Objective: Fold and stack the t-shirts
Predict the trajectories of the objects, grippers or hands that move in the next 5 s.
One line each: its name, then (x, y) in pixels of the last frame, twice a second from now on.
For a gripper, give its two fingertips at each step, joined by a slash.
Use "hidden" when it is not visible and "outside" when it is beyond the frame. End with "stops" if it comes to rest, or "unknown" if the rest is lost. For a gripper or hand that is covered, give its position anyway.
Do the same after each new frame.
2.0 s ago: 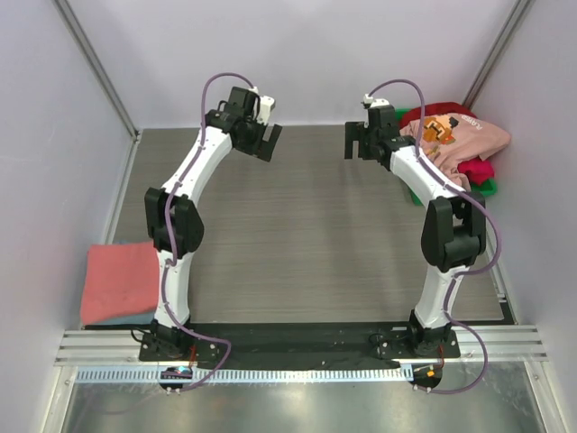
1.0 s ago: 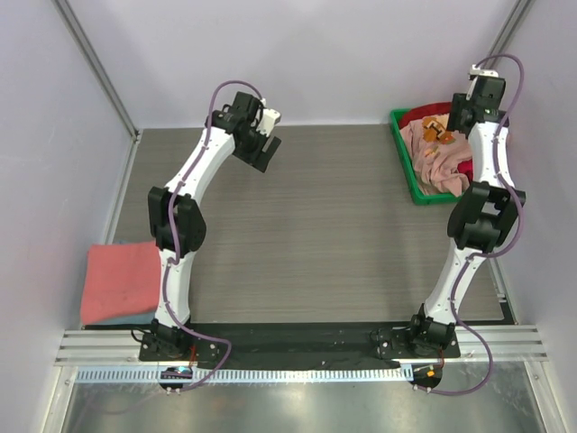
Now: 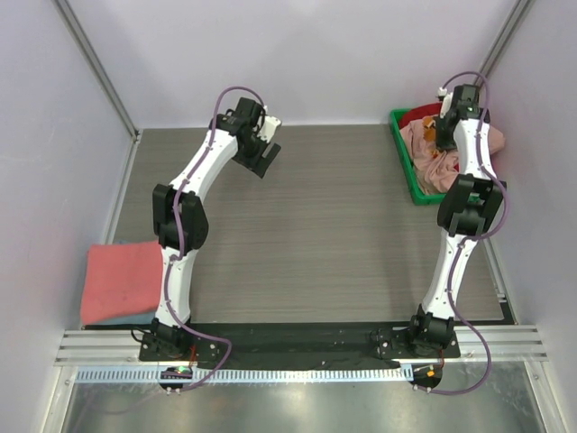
pink t-shirt with pixel game print: (447, 152) (429, 125) (331, 140) (311, 207) (311, 207) (310, 208) (307, 207) (307, 205) (304, 224) (315, 235) (315, 235)
robot's left gripper: (243, 163)/(263, 176) (211, 143)/(236, 155) (177, 154)/(208, 166) (182, 163)/(211, 176) (201, 174)/(227, 183) (199, 175)/(225, 184) (199, 175)/(225, 185) (194, 167)/(221, 176) (192, 158)/(221, 166) (201, 154)/(228, 162) (230, 164)/(252, 170)
robot's right gripper: (441, 150)/(441, 150) (452, 64)/(452, 64) (367, 52)/(368, 51) (363, 184)/(380, 171) (362, 234)/(376, 235) (358, 220)/(369, 220) (351, 229)/(351, 229) (344, 152)/(344, 152) (360, 220)/(359, 202) (359, 216)/(369, 207) (354, 231)/(364, 223)

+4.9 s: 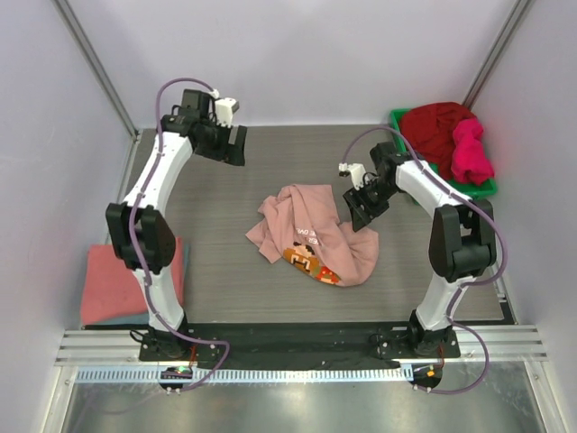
pink t-shirt with pixel game print: (315, 235) (315, 235) (315, 234) (316, 231) (301, 190) (298, 175) (300, 218) (300, 220) (301, 220) (297, 209) (293, 196)
robot's left gripper: (220, 157)/(245, 163) (250, 192)/(266, 195) (256, 200)/(267, 202) (270, 209)/(270, 209) (225, 137)/(226, 137) (208, 155)/(208, 155) (214, 203)/(231, 215) (248, 180)/(259, 182) (259, 176)/(268, 177) (269, 174)/(276, 174) (268, 168)/(268, 168)
robot's right gripper: (354, 230)/(364, 222) (358, 226)/(358, 226) (362, 221)/(362, 221) (365, 213)/(365, 213) (376, 129)/(376, 129) (392, 143)/(392, 143) (388, 196)/(388, 196) (386, 195)/(386, 195) (385, 196)/(385, 196) (387, 198)/(387, 198) (389, 183)/(389, 183)

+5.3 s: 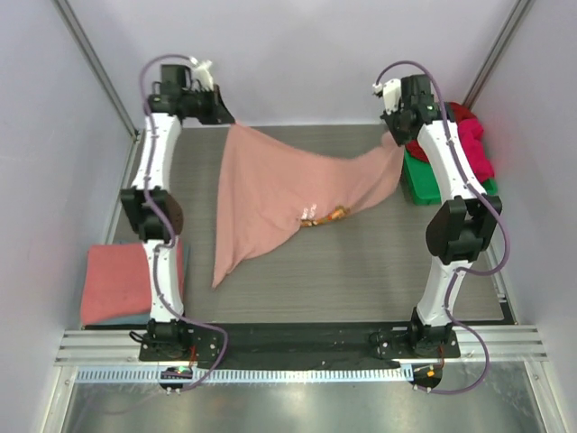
pink t-shirt with pixel game print: (291, 189) (301, 146) (309, 162) (303, 203) (293, 233) (294, 245) stops
robot's left gripper: (237, 121)/(237, 121) (196, 75)/(196, 75) (151, 82)/(151, 82) (189, 124)/(189, 124) (203, 169)/(203, 169) (225, 220)/(225, 220) (220, 221)/(220, 221) (217, 218)/(217, 218) stops
robot's right gripper: (400, 139)/(400, 139) (416, 85)/(416, 85) (474, 59)/(474, 59) (413, 114)/(413, 114) (369, 209)/(373, 203) (375, 219)/(381, 211) (370, 256)/(372, 248) (366, 260)/(368, 253) (364, 258)/(365, 254) stops

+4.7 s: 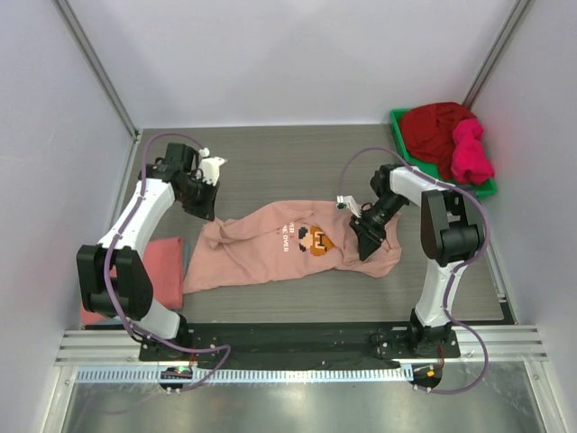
pink t-shirt with pixel game print: (294, 245) (294, 245) (294, 245) (283, 198) (304, 148) (317, 164) (323, 201) (308, 242) (302, 233) (307, 211) (307, 211)
robot's left gripper: (213, 218)/(213, 218) (213, 218)/(214, 218) (212, 215)/(212, 215) (187, 108)/(187, 108) (157, 88)/(157, 88) (102, 120)/(102, 120) (105, 84)/(105, 84) (196, 163)/(196, 163) (210, 147)/(210, 147) (211, 134)/(211, 134) (216, 127)/(216, 127)
robot's right gripper: (360, 259)/(361, 256) (358, 256)/(358, 255) (365, 253)/(365, 253) (398, 121)/(398, 121) (453, 46)/(454, 46) (565, 36)/(565, 36) outside (379, 130)/(379, 130) (370, 115)/(370, 115) (376, 107)/(376, 107) (375, 116)/(375, 116)

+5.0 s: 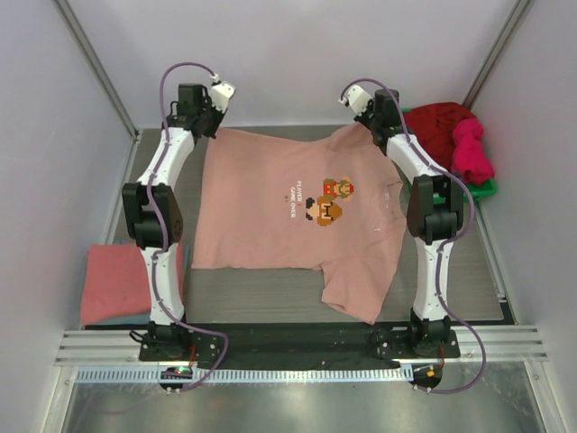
pink t-shirt with pixel game print: (307, 211) (307, 212) (307, 213) (307, 219) (307, 225) stops
robot's left gripper: (216, 126)/(216, 126) (210, 133)/(210, 133) (208, 142)/(208, 142) (204, 150)/(204, 150) (204, 171)/(204, 171) (203, 193)/(203, 193) (196, 184)/(203, 188) (212, 183)/(215, 184) (212, 193)/(214, 194) stops
robot's right gripper: (374, 115)/(375, 115) (374, 131)/(374, 131) (386, 125)/(386, 125) (389, 149)/(389, 149) (387, 170)/(387, 170) (379, 194)/(379, 193) (371, 209)/(377, 202) (355, 197)/(361, 192) (350, 194)/(356, 188) (350, 192)/(350, 192) (320, 221)/(322, 217)

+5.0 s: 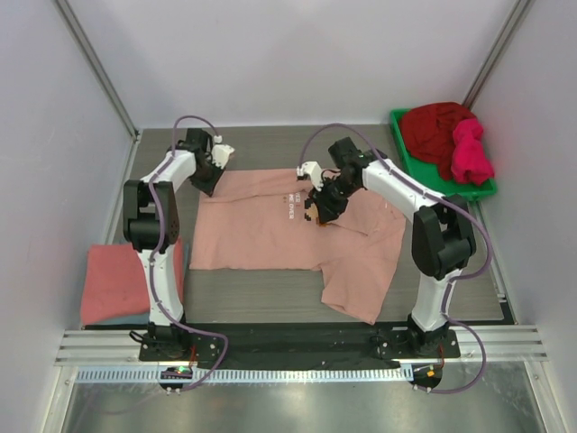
pink t-shirt with pixel game print: (307, 229) (307, 229) (306, 226) (304, 217) (304, 203) stops
robot's left gripper: (209, 193)/(212, 195) (211, 169)/(214, 171) (211, 174)/(213, 175) (209, 160)/(211, 161) (204, 148)/(206, 149) (173, 104)/(196, 111) (190, 163)/(209, 168) (199, 190)/(216, 193) (192, 192)/(209, 194) (190, 192)/(207, 194) (185, 211)/(201, 212)
robot's right gripper: (322, 221)/(324, 217) (368, 180)/(372, 177) (373, 181)/(377, 178) (377, 171)/(381, 168) (371, 155)/(376, 151) (375, 145)/(382, 139) (378, 259)/(378, 249) (363, 272)/(360, 263) (370, 287)/(365, 277) (367, 291)/(362, 284) (365, 285)/(365, 285)

